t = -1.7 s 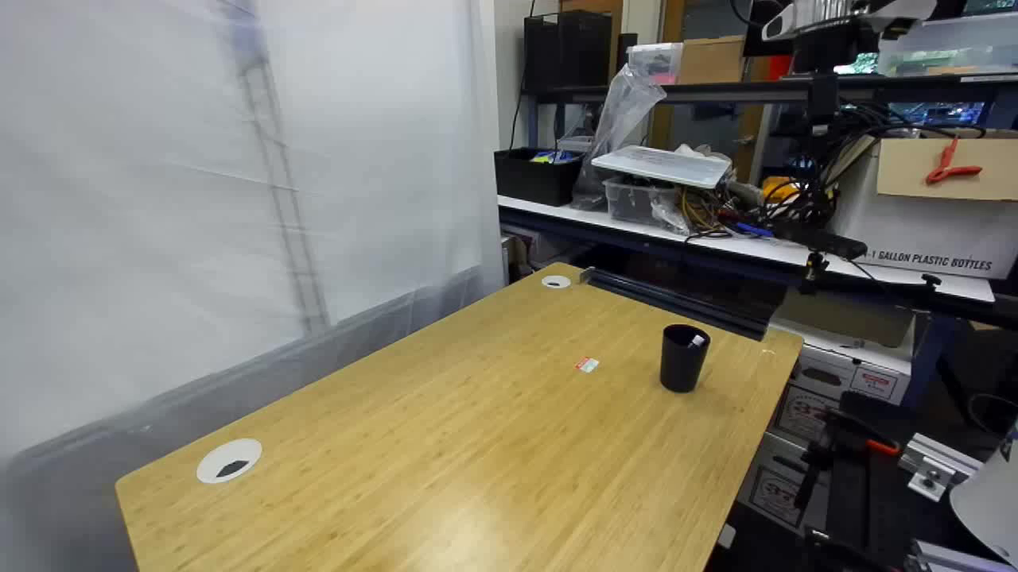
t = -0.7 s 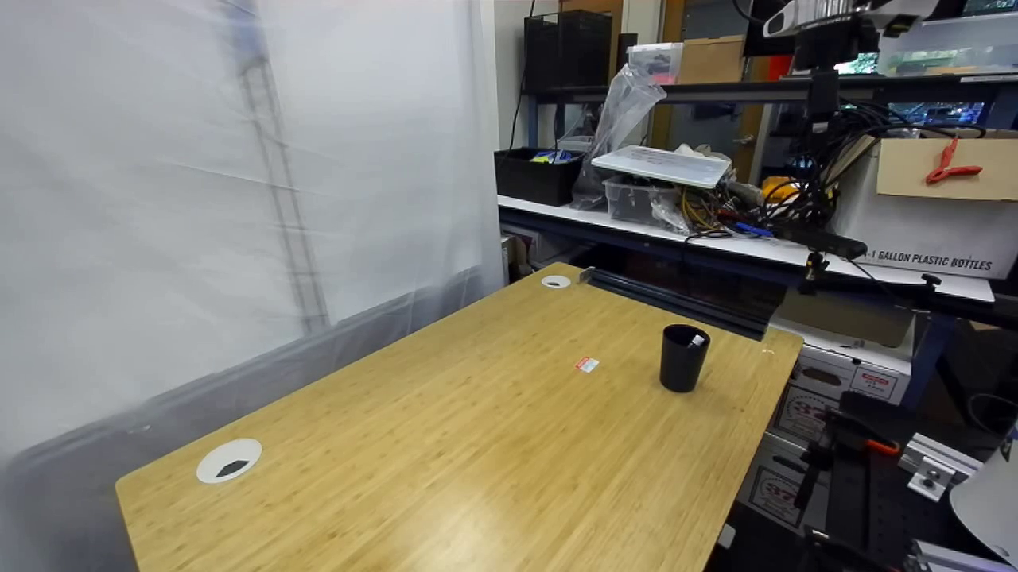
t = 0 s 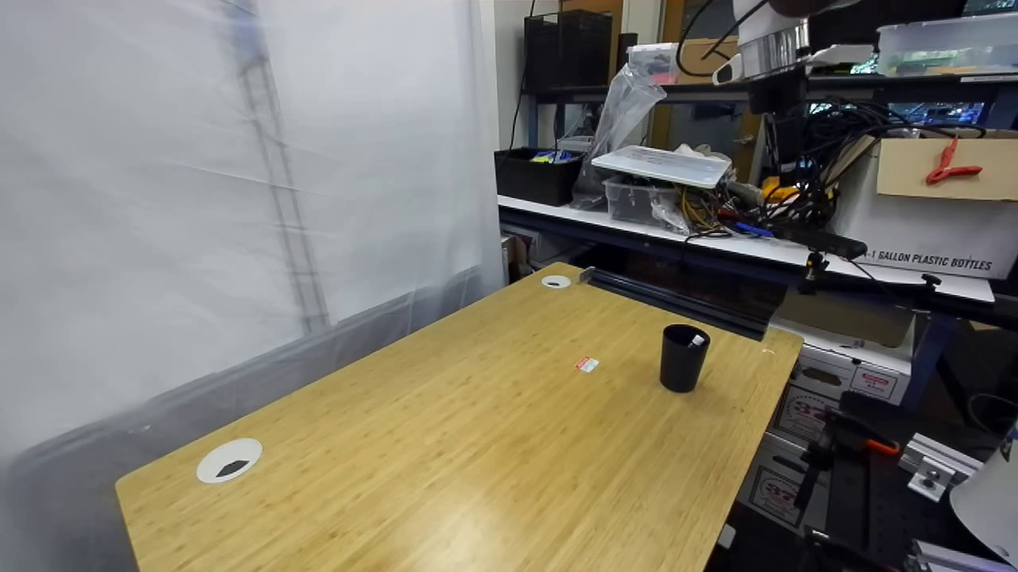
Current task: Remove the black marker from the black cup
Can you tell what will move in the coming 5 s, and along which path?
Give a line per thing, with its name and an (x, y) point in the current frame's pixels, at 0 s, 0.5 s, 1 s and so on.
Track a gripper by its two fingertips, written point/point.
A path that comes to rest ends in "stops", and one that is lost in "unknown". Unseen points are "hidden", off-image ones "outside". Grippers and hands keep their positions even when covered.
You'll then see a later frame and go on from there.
gripper: (779, 174)/(788, 185) (776, 199)/(792, 212) (762, 220)/(780, 237) (735, 246)/(750, 266) (712, 263)/(727, 285) (705, 278)/(720, 300) (699, 290)/(713, 312) (696, 285)/(709, 307) (697, 287)/(710, 309) (698, 290)/(712, 313) (693, 305)/(708, 327)

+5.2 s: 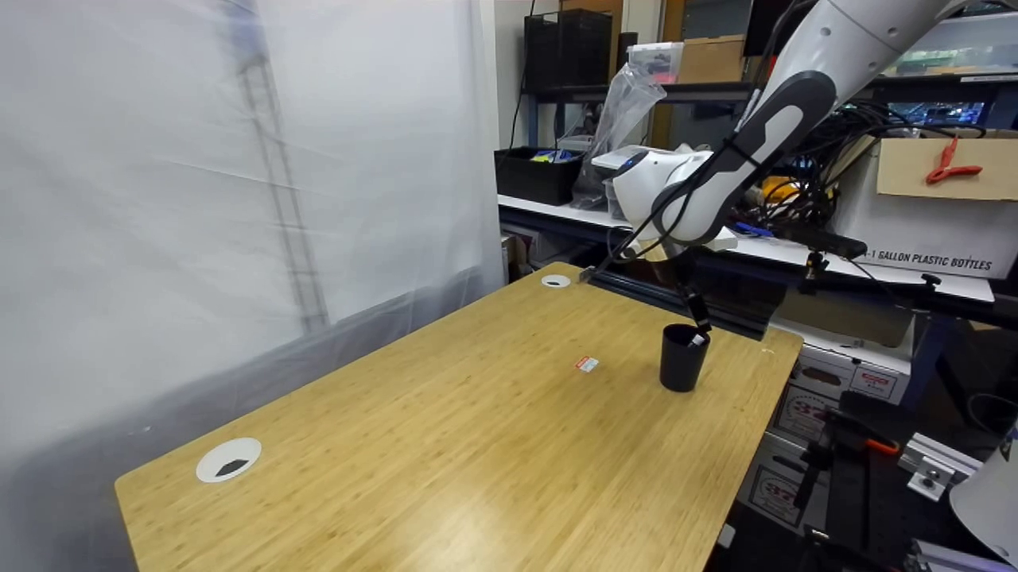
black and white marker: (682, 361) (682, 361) (682, 361) (683, 360) (688, 359) (690, 358) (690, 356) (681, 341) (677, 319) (661, 311) (643, 306)
gripper: (692, 310)/(705, 330) (691, 324)/(698, 334) (689, 327)/(699, 341) (689, 330)/(699, 343) (691, 334)/(700, 346) (698, 342)/(704, 350) (699, 343)/(703, 348) (692, 327)/(695, 331) (689, 304)/(692, 309) (686, 284)/(690, 289) (674, 270)/(677, 275)

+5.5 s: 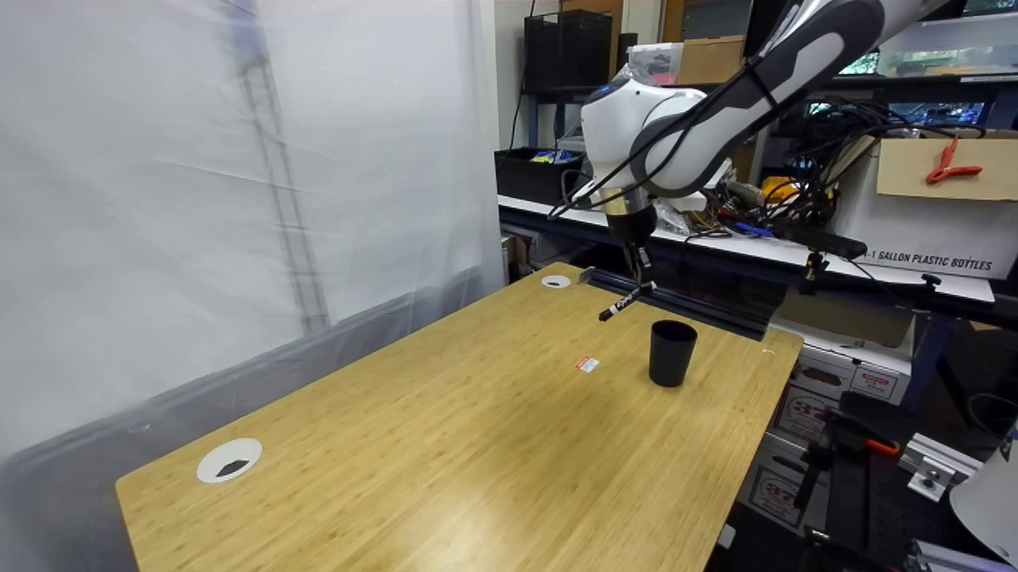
black and white marker: (627, 300) (615, 338) (603, 376) (605, 397) (605, 406) (604, 412) (608, 423) (623, 442) (646, 475) (683, 523) hidden
gripper: (642, 286)/(645, 292) (618, 315)/(622, 321) (613, 357)/(618, 363) (619, 379)/(624, 385) (619, 388)/(624, 394) (615, 389)/(620, 394) (610, 384)/(627, 401) (607, 366)/(628, 392) (612, 315)/(622, 342) stops

